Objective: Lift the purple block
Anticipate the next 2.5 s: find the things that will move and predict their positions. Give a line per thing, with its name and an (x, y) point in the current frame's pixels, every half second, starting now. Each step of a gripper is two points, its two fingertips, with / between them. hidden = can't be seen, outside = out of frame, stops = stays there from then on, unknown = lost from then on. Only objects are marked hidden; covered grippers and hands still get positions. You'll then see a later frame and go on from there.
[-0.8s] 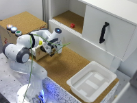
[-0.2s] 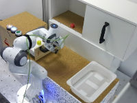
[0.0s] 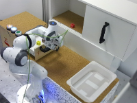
gripper: (58, 47)/(52, 43) (57, 40)/(50, 38) (50, 34)/(43, 33) (45, 36)/(38, 35) (46, 38)/(39, 37) (46, 39)/(40, 37)

